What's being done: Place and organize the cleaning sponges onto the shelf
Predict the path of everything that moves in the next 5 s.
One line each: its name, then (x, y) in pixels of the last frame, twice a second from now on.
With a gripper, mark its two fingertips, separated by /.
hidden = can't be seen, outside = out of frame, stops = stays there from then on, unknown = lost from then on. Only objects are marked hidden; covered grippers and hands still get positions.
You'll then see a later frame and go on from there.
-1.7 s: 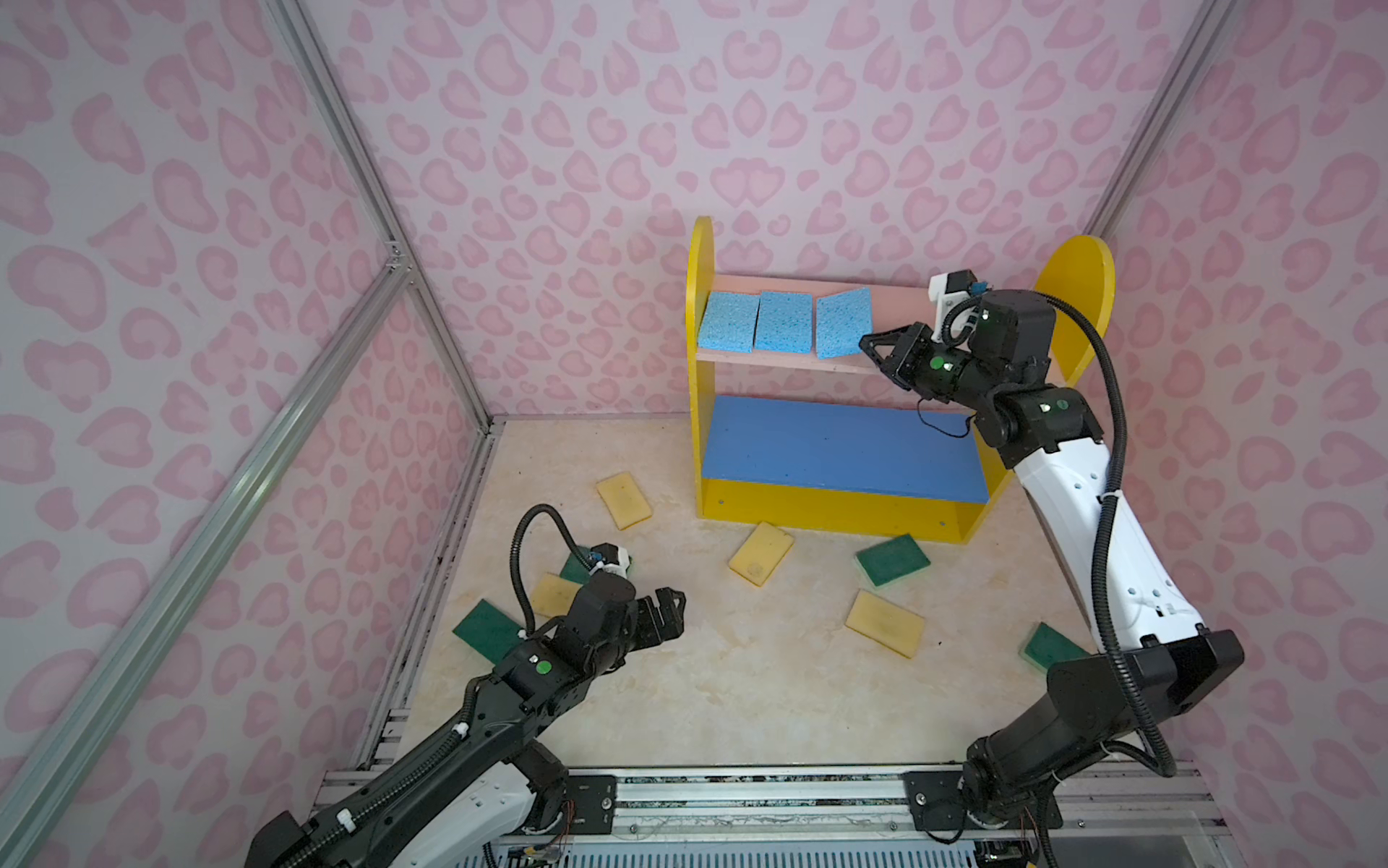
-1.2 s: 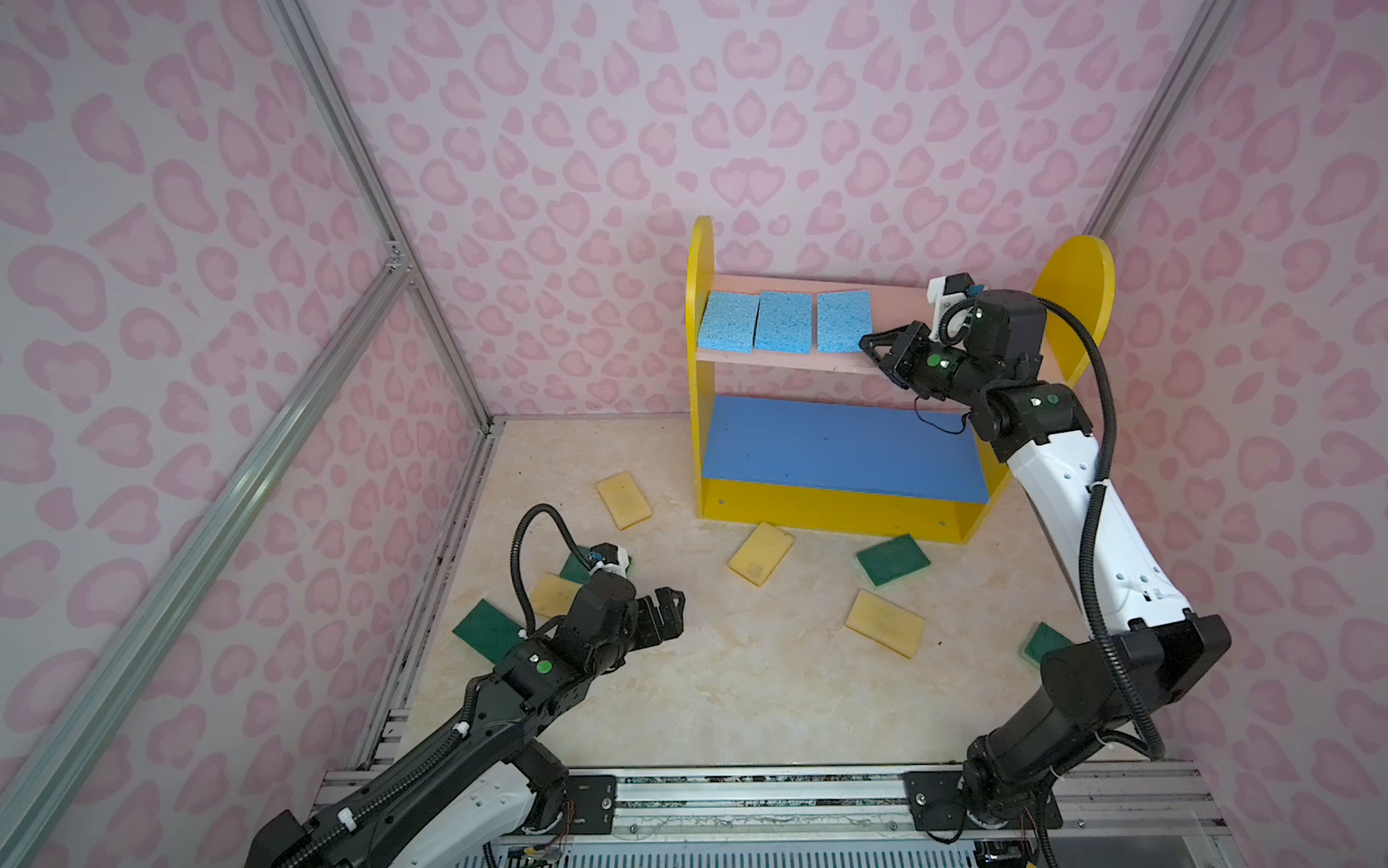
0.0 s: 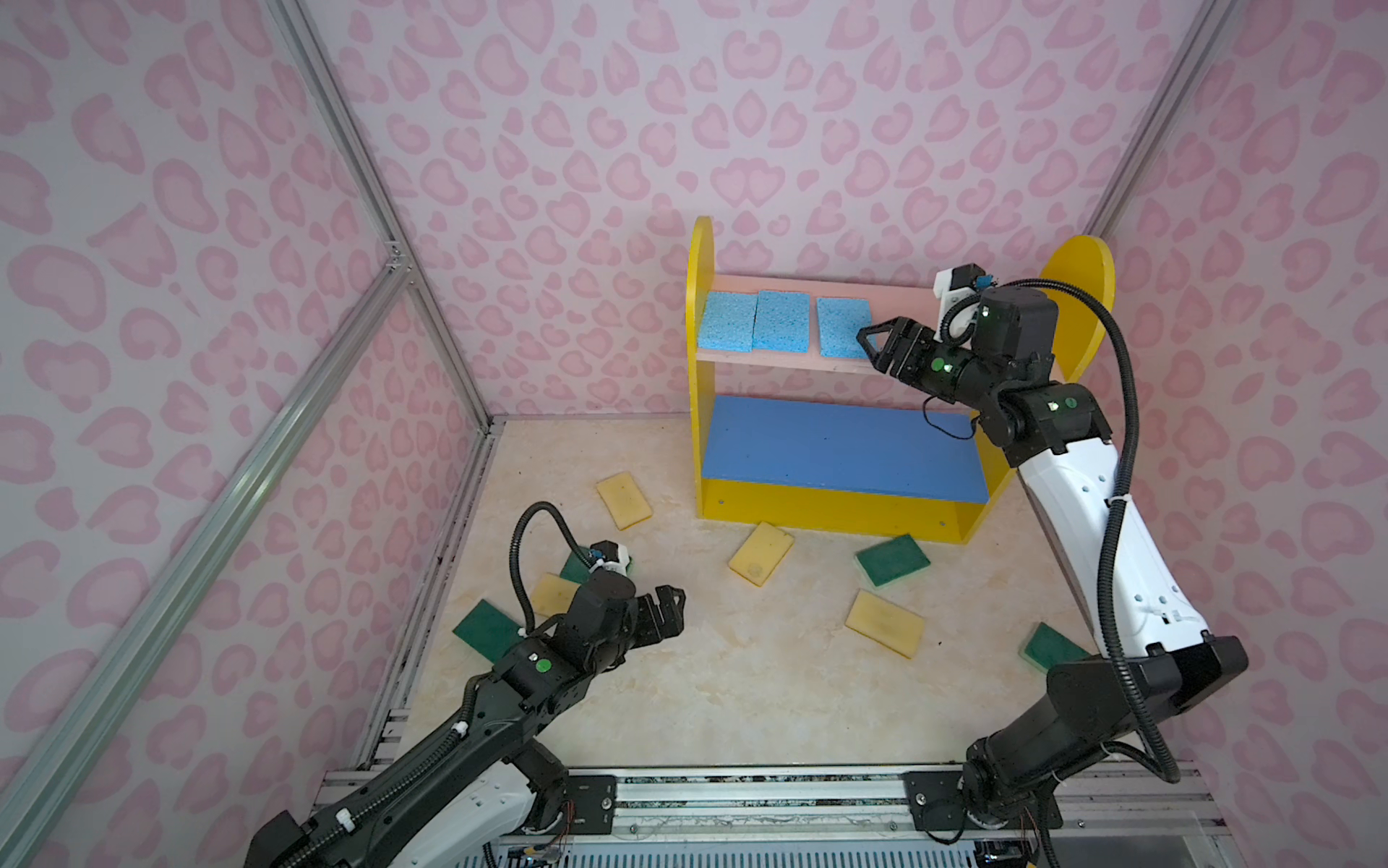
robot's left gripper: (633, 607)/(683, 594) (633, 608)/(682, 595) (630, 609)/(680, 596) (648, 604)/(688, 597) (685, 591)/(719, 587) (718, 571)/(743, 569) (733, 565)/(748, 563) (743, 569)/(744, 569) (736, 571)/(736, 571) (726, 566)/(727, 566) (723, 562)/(724, 561)
robot's right gripper: (861, 334)/(891, 349) (845, 327)/(871, 336) (837, 318)/(864, 328) (876, 324)/(906, 336) (885, 477)/(909, 483) (884, 549)/(908, 557) (885, 561)/(908, 569) (880, 573)/(901, 584) (813, 610)/(831, 618) (759, 585)/(779, 594) (737, 570)/(753, 578)

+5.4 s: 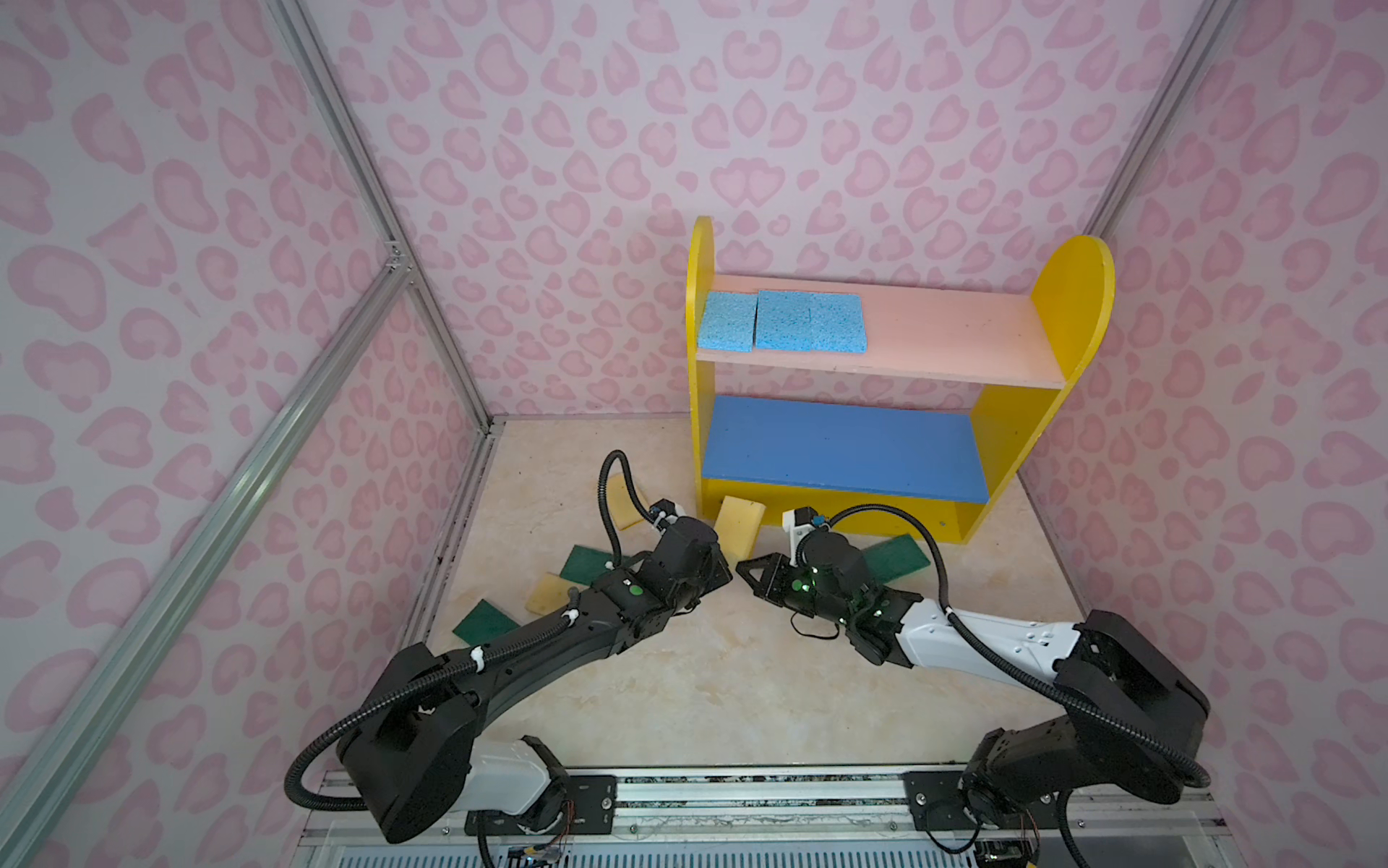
yellow sponge: (735, 532) (750, 512) (743, 469) (736, 446) (730, 438) (729, 438) (739, 439) (743, 439) (731, 434) stops
robot's left gripper: (719, 559)/(720, 559) (675, 565)/(719, 545) (634, 591)/(681, 571) (620, 602)/(668, 582) (612, 605)/(662, 584) (613, 599)/(662, 579) (606, 591)/(654, 567) (599, 589)/(647, 564) (596, 593)/(644, 568) (595, 594)/(644, 568) (588, 578)/(628, 553)
robot's right gripper: (737, 567)/(740, 568) (755, 547)/(756, 548) (755, 501)/(756, 502) (746, 469)/(747, 469) (738, 460)/(741, 462) (731, 452)/(744, 462) (735, 448)/(759, 462) (743, 444)/(769, 454) (730, 444)/(750, 450) (738, 454)/(749, 457) (747, 459)/(761, 463)

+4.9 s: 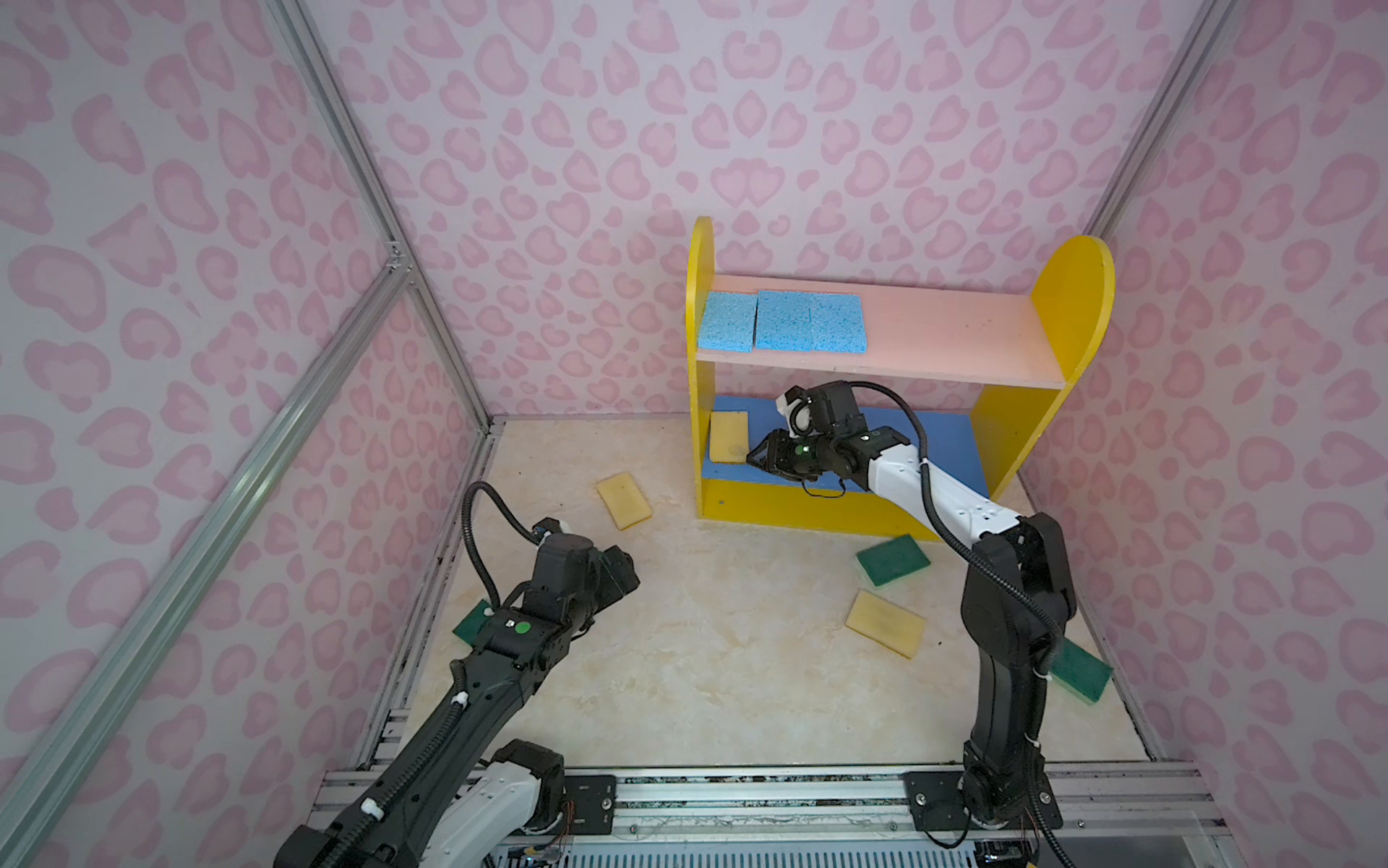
yellow sponge: (622, 499) (622, 499) (622, 499) (622, 499) (623, 499) (627, 499) (635, 504) (664, 530) (697, 553) stops
robot's left gripper: (586, 585)/(631, 559) (598, 534)/(621, 518) (599, 519)/(620, 504) (597, 517)/(618, 502) (608, 508)/(625, 496) (619, 509)/(622, 507) (619, 506)/(619, 505) (649, 542)/(650, 541) (688, 566)/(689, 566) stops
robot's right gripper: (746, 458)/(758, 462) (765, 492)/(782, 495) (793, 544)/(815, 549) (809, 554)/(831, 561) (814, 540)/(836, 548) (816, 540)/(838, 548) (810, 544)/(834, 553) (767, 576)/(789, 582) (725, 587)/(745, 591) (719, 580)/(733, 583) (722, 578)/(727, 579)

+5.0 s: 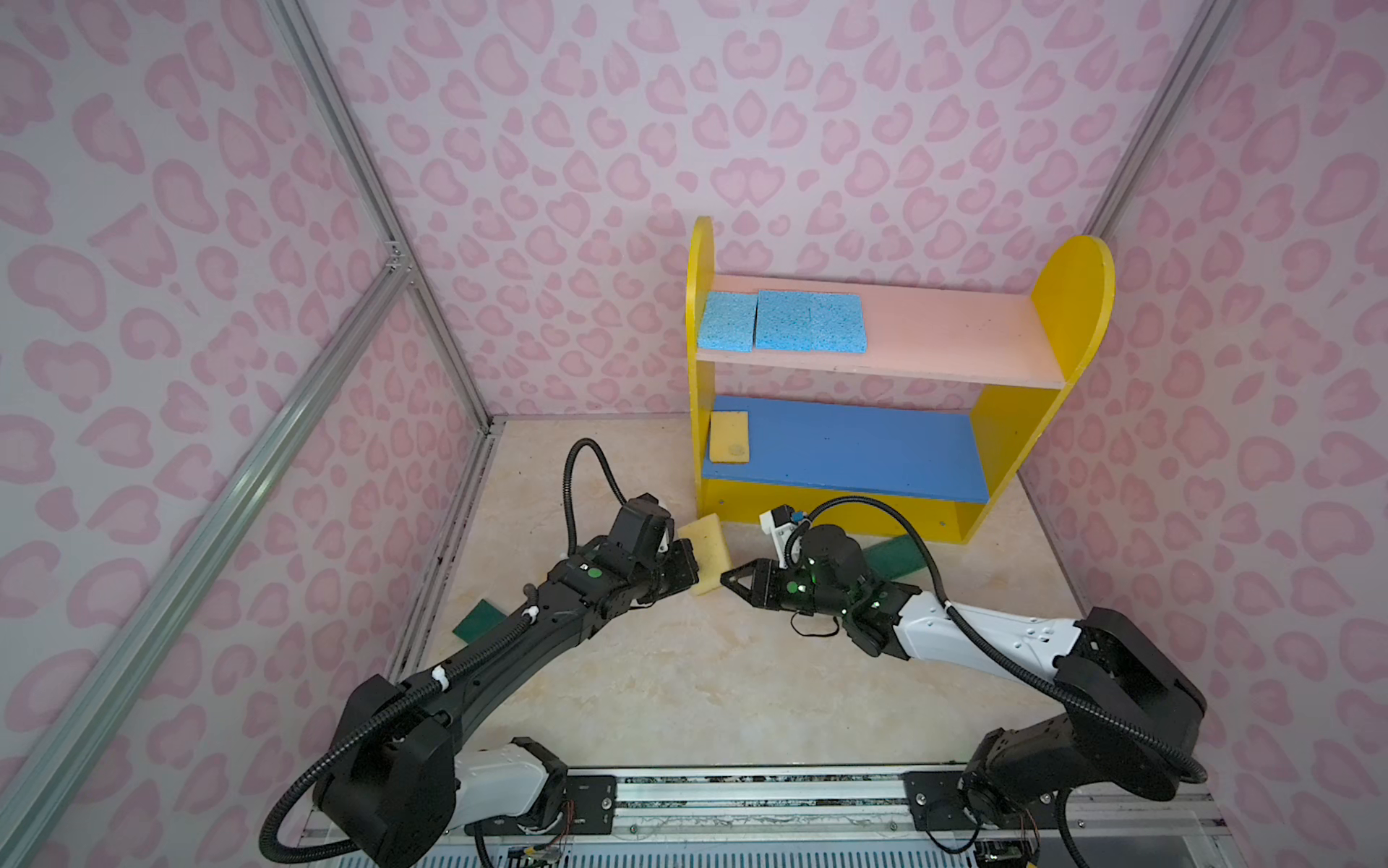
yellow sponge: (703, 551) (744, 529) (776, 488) (786, 452) (779, 448) (771, 444) stops
robot's left gripper: (698, 567)/(699, 567) (668, 564)/(715, 548) (651, 578)/(701, 565) (641, 579)/(691, 567) (620, 584)/(669, 567) (599, 591)/(646, 567) (577, 607)/(611, 579) (572, 618)/(604, 589) stops
robot's right gripper: (721, 578)/(727, 579) (754, 564)/(757, 566) (799, 510)/(802, 512) (800, 459)/(803, 462) (784, 457)/(788, 461) (765, 461)/(776, 469) (770, 448)/(792, 464) (778, 456)/(788, 463) (769, 448)/(787, 461) stops

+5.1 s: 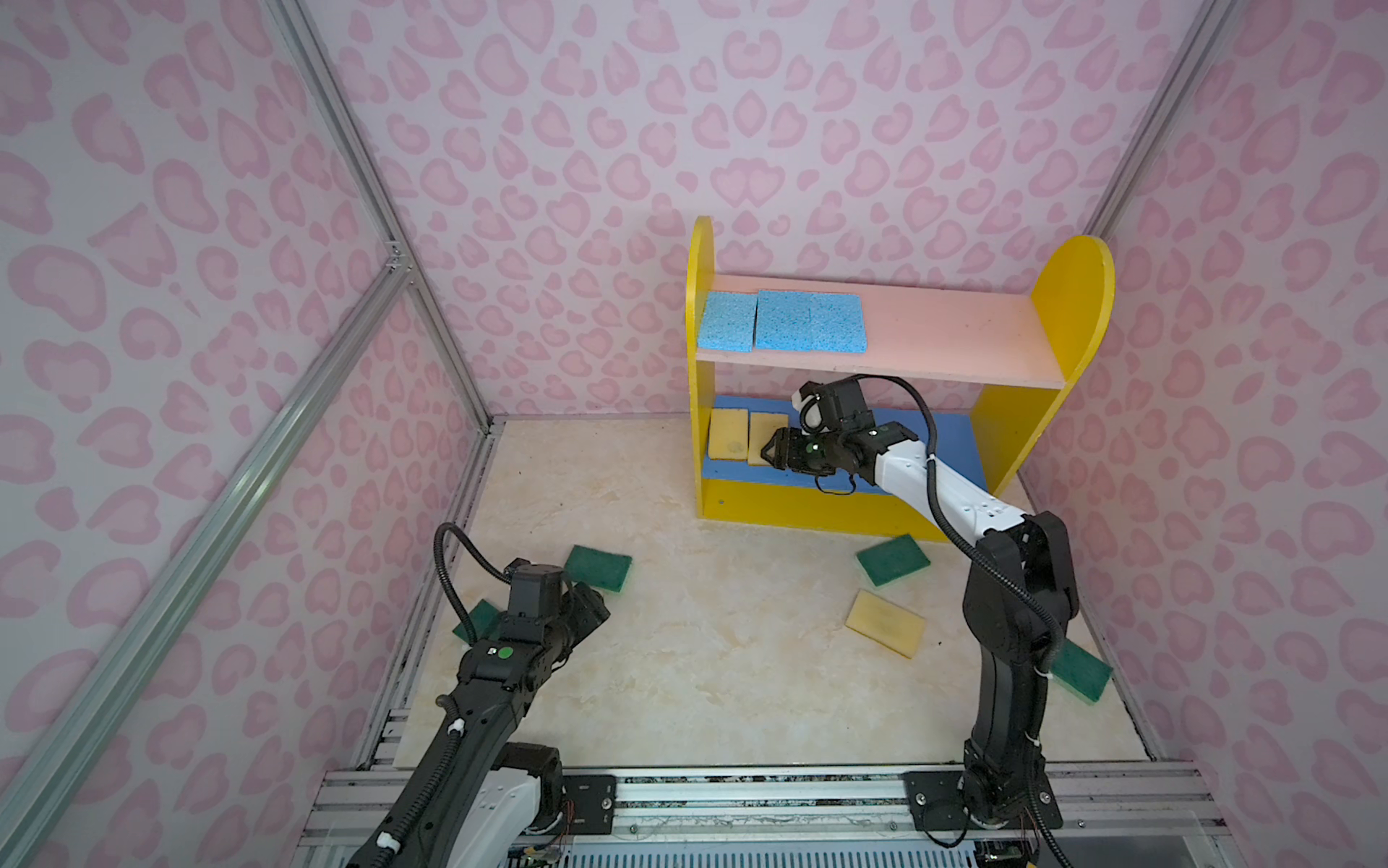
yellow sponge: hidden (566, 601) (566, 601) (566, 601) (566, 601) (566, 601) (579, 582) (634, 559) (655, 547) (659, 540) (669, 536)
robot's left gripper: (566, 625)/(599, 597) (562, 632)/(595, 604) (556, 643)/(582, 620) (559, 639)/(582, 617) (566, 633)/(582, 618) (578, 623)/(579, 623) (589, 611)/(590, 611) (646, 594)/(647, 594) (661, 578)/(662, 578) (665, 575)/(666, 575) (657, 577)/(675, 568)
robot's right gripper: (761, 454)/(786, 458) (762, 449)/(788, 457) (774, 463)/(800, 470) (787, 487)/(812, 495) (801, 508)/(826, 516) (806, 520)/(832, 527) (770, 543)/(799, 548) (713, 560)/(734, 563) (690, 561)/(709, 563) (685, 552)/(698, 555) (693, 553)/(697, 554)

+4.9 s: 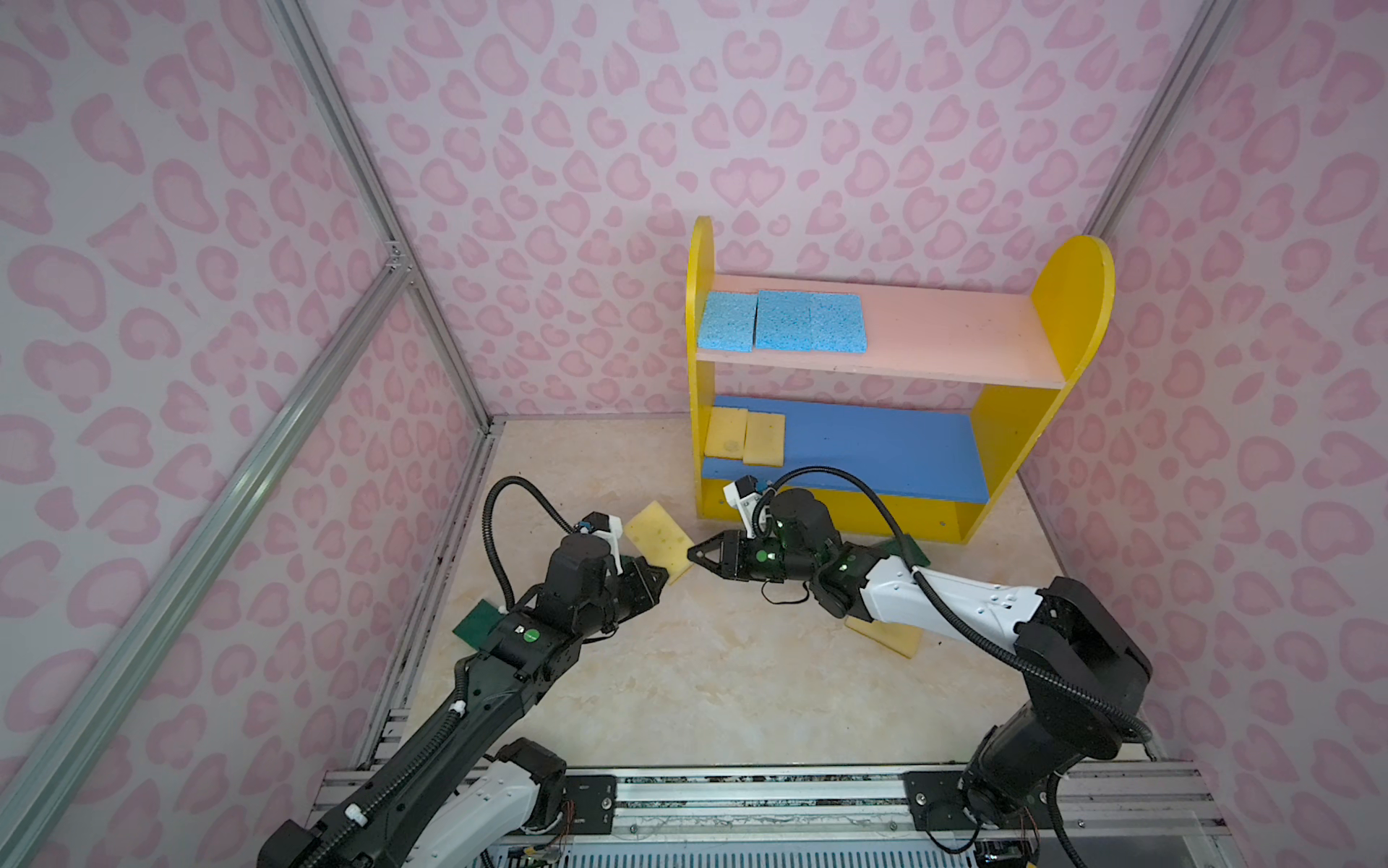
yellow sponge: (659, 540) (709, 521) (795, 479) (820, 445) (816, 444) (806, 439) (806, 441) (810, 444) (806, 442) (811, 443) (817, 446)
robot's left gripper: (665, 574)/(667, 573) (634, 581)/(674, 561) (633, 592)/(675, 573) (635, 595)/(678, 578) (640, 597)/(683, 581) stops
robot's right gripper: (688, 554)/(694, 555) (739, 539)/(742, 540) (822, 497)/(825, 500) (835, 466)/(837, 468) (830, 461)/(834, 469) (817, 451)/(823, 459) (804, 445)/(821, 468) (812, 443)/(827, 459) (805, 452)/(818, 466) (805, 446)/(830, 466) (817, 453)/(851, 469)

